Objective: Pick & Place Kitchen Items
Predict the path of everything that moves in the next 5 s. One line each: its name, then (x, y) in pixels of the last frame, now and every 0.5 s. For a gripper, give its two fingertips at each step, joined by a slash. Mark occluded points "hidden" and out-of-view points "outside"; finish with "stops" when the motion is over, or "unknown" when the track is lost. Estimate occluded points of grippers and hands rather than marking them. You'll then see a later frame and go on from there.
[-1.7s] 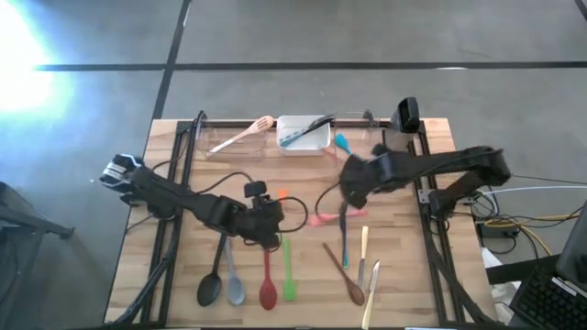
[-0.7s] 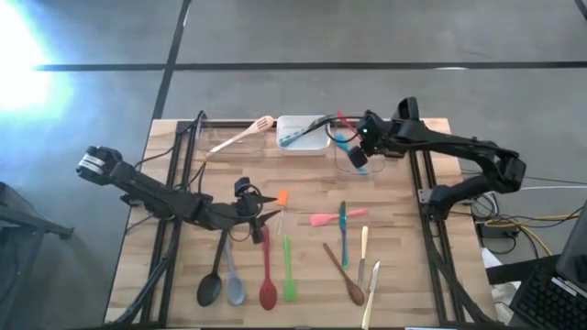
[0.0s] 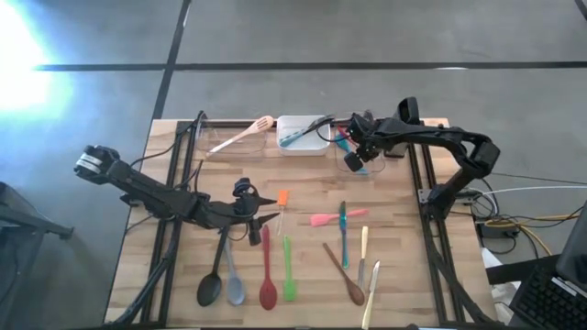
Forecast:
robot's left gripper: (277, 202)/(280, 213) (278, 203)/(280, 213) (278, 203)/(280, 214) (277, 203)/(280, 214) (277, 203)/(280, 214) (277, 203)/(280, 214) (277, 203)/(280, 214) (266, 201)/(269, 211) (257, 188)/(261, 198) (251, 197)/(254, 207) (227, 187)/(231, 194)
robot's right gripper: (363, 156)/(364, 156) (361, 161)/(364, 159) (360, 156)/(364, 153) (356, 146)/(358, 144) (345, 169)/(346, 167) (335, 193)/(335, 191) (342, 196)/(342, 195) (353, 205)/(353, 203) (357, 200)/(358, 198) stops

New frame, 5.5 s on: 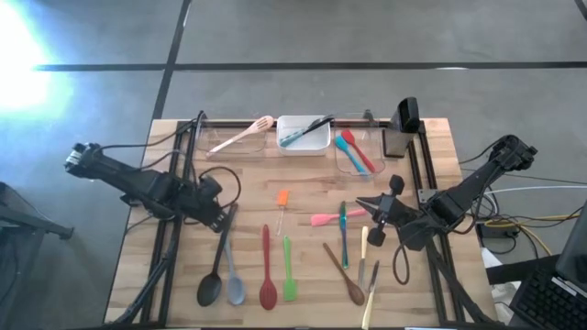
black serving spoon: (217, 260) (217, 260) (217, 260) (217, 260) (216, 260) (207, 254) (215, 216) (227, 171) (239, 181) (226, 160) (255, 150)
robot's left gripper: (218, 209)/(223, 214) (218, 243)/(223, 246) (215, 248)/(221, 252) (215, 247)/(224, 254) (216, 251)/(223, 257) (213, 249)/(215, 251) (224, 210)/(227, 213) (231, 167)/(234, 169) (243, 174)/(244, 178) (234, 155)/(234, 159) (266, 141)/(267, 145)
robot's right gripper: (356, 201)/(357, 199) (356, 201)/(357, 199) (356, 201)/(357, 199) (356, 201)/(357, 200) (357, 202)/(357, 200) (357, 201)/(357, 200) (357, 201)/(357, 200) (356, 197)/(357, 196) (351, 193)/(352, 192) (346, 191)/(347, 189) (331, 173)/(332, 170)

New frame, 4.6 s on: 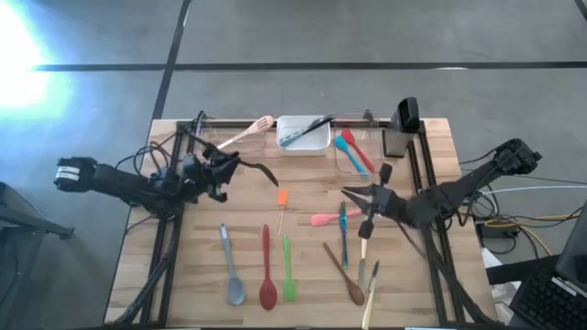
black serving spoon: (232, 159) (260, 147) (281, 141) (287, 142) (287, 142) (315, 124) (333, 138) (328, 157) (326, 162) stops
robot's left gripper: (239, 152)/(240, 156) (272, 139)/(274, 143) (289, 137)/(291, 140) (292, 138)/(294, 141) (293, 140)/(295, 144) (295, 142)/(300, 157) (282, 143)/(287, 158) (286, 156)/(291, 173) (290, 151)/(294, 167) (300, 151)/(301, 164) (298, 159)/(298, 160)
robot's right gripper: (341, 191)/(342, 189) (329, 172)/(331, 167) (311, 167)/(317, 153) (291, 157)/(297, 144) (298, 147)/(299, 146) (325, 132)/(325, 132) (359, 138)/(359, 137) (348, 151)/(348, 151) (344, 158)/(344, 157) stops

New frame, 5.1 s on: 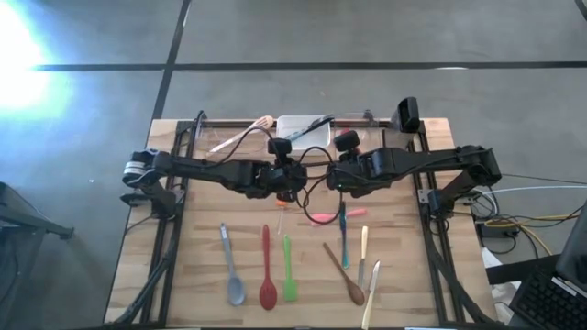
black serving spoon: (325, 163) (323, 159) (313, 134) (290, 123) (261, 120) (251, 119) (249, 121) stops
robot's left gripper: (298, 159)/(298, 160) (298, 159)/(299, 159) (285, 149)/(285, 149) (263, 137)/(263, 138) (237, 135)/(237, 135) (232, 131)/(233, 131) (231, 136)/(232, 137) (230, 137)/(231, 139) (228, 136)/(231, 140) (221, 125)/(225, 130) (231, 124)/(235, 129)
robot's right gripper: (343, 159)/(342, 158) (333, 162)/(333, 154) (341, 149)/(344, 141) (371, 151)/(373, 146) (367, 155)/(369, 151) stops

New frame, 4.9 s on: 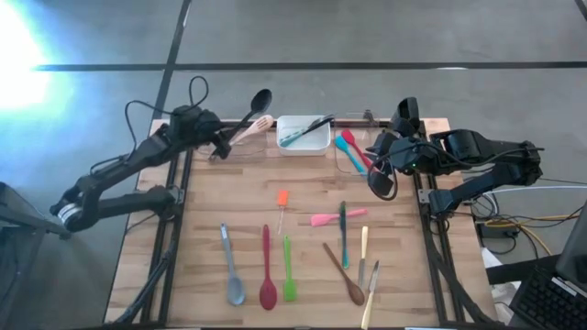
robot's left gripper: (229, 123)/(233, 128) (244, 144)/(246, 150) (254, 179)/(255, 185) (264, 199)/(266, 205) (264, 196)/(266, 201) (264, 192)/(266, 198) (260, 191)/(263, 196) (260, 192)/(263, 198) (267, 207)/(267, 213) (270, 184)/(275, 194) (282, 186)/(288, 197)
robot's right gripper: (364, 155)/(366, 151) (364, 154)/(365, 151) (362, 154)/(363, 150) (367, 158)/(368, 155) (369, 177)/(371, 174) (353, 206)/(355, 203) (338, 216)/(339, 213) (316, 220)/(316, 217) (330, 215)/(331, 212) (357, 194)/(359, 191) (371, 184)/(373, 182)

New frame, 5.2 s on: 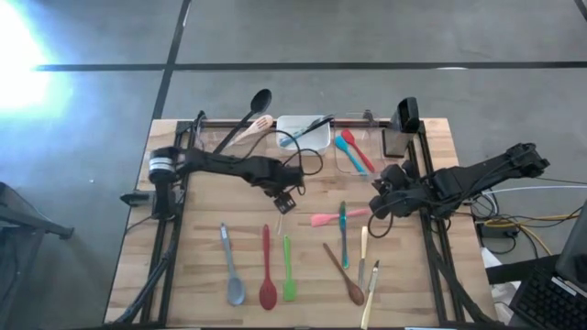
orange spatula with clear handle: (282, 209) (282, 209) (281, 209) (281, 209) (280, 208) hidden hidden (296, 183) (300, 168) (300, 172) (299, 175)
robot's left gripper: (276, 187)/(283, 197) (280, 191)/(287, 202) (280, 192)/(287, 203) (280, 190)/(287, 204) (279, 195)/(283, 201) (282, 197)/(283, 199) (297, 191)/(298, 193) (310, 173)/(311, 175) (309, 158)/(309, 160) (313, 161)/(312, 163) (313, 166)/(312, 168)
robot's right gripper: (373, 184)/(375, 182) (372, 185)/(374, 183) (371, 185)/(373, 183) (370, 185)/(372, 183) (370, 185)/(372, 183) (370, 186)/(372, 184) (367, 187)/(369, 184) (363, 187)/(365, 184) (339, 191)/(341, 188) (323, 194)/(325, 188) (307, 193)/(311, 183)

